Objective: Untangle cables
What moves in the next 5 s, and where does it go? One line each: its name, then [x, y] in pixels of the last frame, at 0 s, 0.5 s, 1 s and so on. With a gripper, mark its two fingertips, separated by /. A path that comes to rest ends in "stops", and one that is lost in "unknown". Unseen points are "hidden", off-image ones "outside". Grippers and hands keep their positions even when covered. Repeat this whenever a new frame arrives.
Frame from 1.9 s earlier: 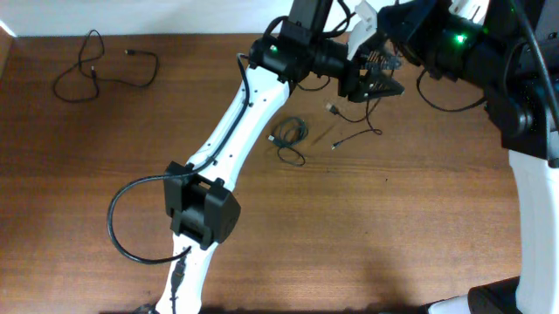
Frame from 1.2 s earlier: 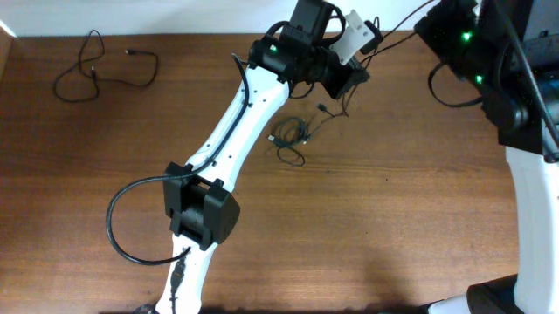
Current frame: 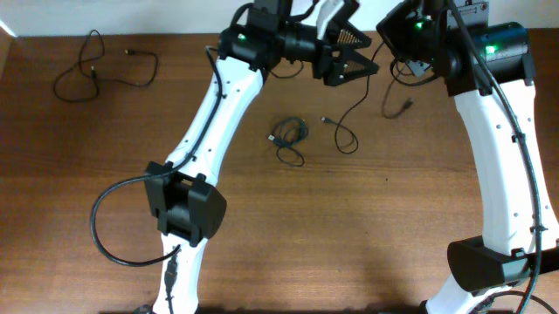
long black cable: [369, 98] [363, 94] [371, 89] [374, 85] [372, 85] [368, 84] [363, 84] [383, 85] [374, 81] [374, 87] [378, 91]
robot's left gripper: [369, 44]/[376, 68] [386, 54]/[386, 54] [383, 32]/[383, 32] [390, 36]/[390, 36] [390, 36]/[390, 36] [390, 36]/[390, 36] [356, 22]/[356, 22] [370, 14]/[370, 14] [381, 13]/[381, 13] [396, 9]/[396, 9] [396, 12]/[396, 12]
robot's right gripper: [389, 30]/[389, 30] [393, 37]/[399, 44] [453, 56]/[492, 92] [409, 63]/[429, 86] [384, 70]/[399, 89] [383, 87]/[386, 89] [412, 64]/[412, 64] [445, 98]/[477, 102] [404, 46]/[450, 43] [379, 38]/[416, 24] [395, 18]/[396, 18]

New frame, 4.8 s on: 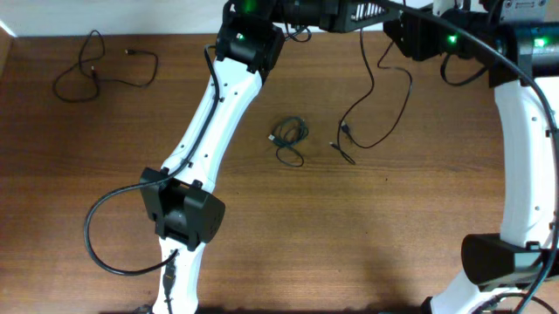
long black cable: [374, 91] [386, 91] [398, 92] [405, 90] [397, 91] [387, 95] [359, 91] [294, 71] [192, 54] [119, 76] [96, 103]
robot's left gripper: [396, 12]/[396, 12] [381, 24]/[383, 23] [359, 19]/[378, 26] [395, 36]/[398, 57] [406, 44]/[403, 65] [404, 53]/[404, 53] [389, 12]/[389, 12] outside outside outside [18, 64]/[18, 64]
robot's right gripper: [388, 25]/[403, 19] [425, 9]/[425, 9] [457, 28]/[457, 28] [454, 23]/[454, 23] [438, 31]/[439, 31] [426, 28]/[427, 34] [449, 28]/[489, 64] [454, 41]/[496, 76] [454, 40]/[497, 76] [456, 35]/[497, 71] [446, 39]/[487, 72]

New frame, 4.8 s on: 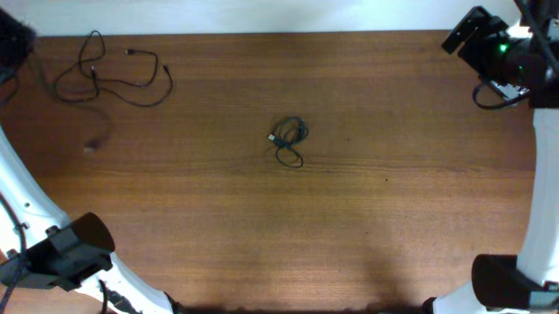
long black cable: [101, 98] [87, 112] [92, 125] [82, 135] [73, 137] [73, 139] [73, 148] [73, 159] [78, 164] [73, 164] [76, 160]
robot's left gripper: [30, 38]/[31, 37] [12, 82]/[12, 82] [0, 127]/[26, 95] [104, 113]/[124, 92] [103, 116]/[121, 93] [106, 110]/[106, 110] [114, 105]/[114, 105] [62, 151]/[69, 144] [30, 171]/[53, 137] outside/[10, 195] [27, 194]/[29, 191]
robot's right gripper: [451, 36]/[492, 71] [446, 39]/[487, 73] [446, 40]/[487, 74] [445, 39]/[486, 73] [445, 39]/[486, 73] [441, 38]/[480, 72] stops

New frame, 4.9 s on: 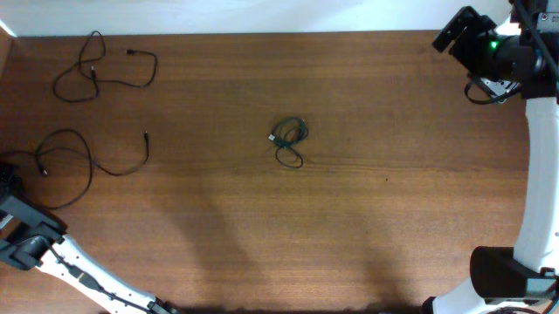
long black cable: [73, 164] [89, 146] [92, 141] stops
dark cable with silver USB plug: [289, 140] [289, 140] [289, 140] [289, 140] [289, 140] [289, 140] [289, 140] [289, 140] [279, 121] [268, 102] [278, 101]
robot's left gripper: [22, 200]/[26, 193] [48, 158]/[48, 158] [46, 168]/[57, 132] [46, 112]/[71, 77] [177, 91]/[214, 76] [169, 102]/[206, 89] [167, 102]/[203, 89] [167, 103]/[203, 89] [221, 94]/[246, 79] [236, 99]/[253, 96] [206, 100]/[226, 97]
robot's right gripper: [439, 37]/[478, 72] [439, 37]/[478, 72] [439, 37]/[478, 72] [430, 47]/[469, 80] [342, 92]/[381, 110] [305, 104]/[343, 117] [278, 121]/[310, 136] [288, 126]/[299, 132] [278, 92]/[278, 92] [286, 84]/[286, 84] [342, 86]/[342, 86]

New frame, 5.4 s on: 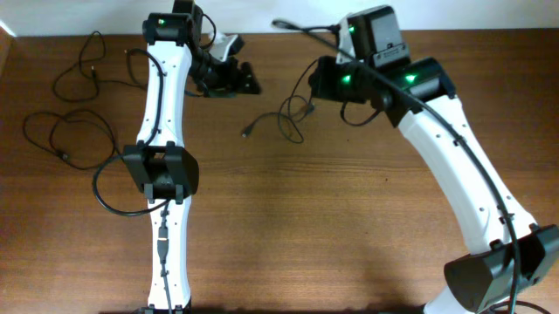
dark cable with silver USB plug: [289, 111] [307, 106] [303, 106] [302, 107] [302, 107] [301, 98] [241, 103] [180, 115] [129, 164] [89, 199] [80, 199]
robot's left gripper: [233, 96]/[257, 92] [300, 60]/[320, 80] [318, 61]/[327, 73] [323, 64]/[328, 71] [326, 67]/[329, 72] [328, 61]/[328, 61] [264, 10]/[264, 10] [160, 51]/[160, 51] [106, 115]/[106, 115] [26, 161]/[26, 161] outside/[36, 178]
robot's right gripper: [313, 79]/[313, 79] [348, 50]/[348, 51] [336, 54]/[336, 54] [335, 59]/[335, 60] [331, 58]/[331, 59] [333, 46]/[346, 66] [416, 75]/[434, 98] [424, 83]/[444, 104] stops

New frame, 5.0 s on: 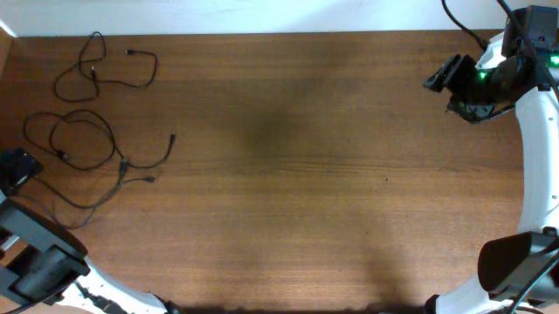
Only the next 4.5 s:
robot's left gripper: outside/[36, 178] [89, 164]/[90, 163] [118, 177]/[118, 177] [123, 208]/[123, 208] [95, 195]/[95, 195] [111, 128]/[141, 104] [114, 126]/[147, 103] stops
robot's right gripper: [426, 84]/[447, 104] [426, 84]/[447, 104] [426, 84]/[447, 104] [426, 84]/[447, 104] [424, 83]/[448, 105] [391, 81]/[426, 105] [373, 132]/[419, 146] [403, 181]/[465, 181] [406, 154]/[465, 155] [404, 190]/[450, 188]

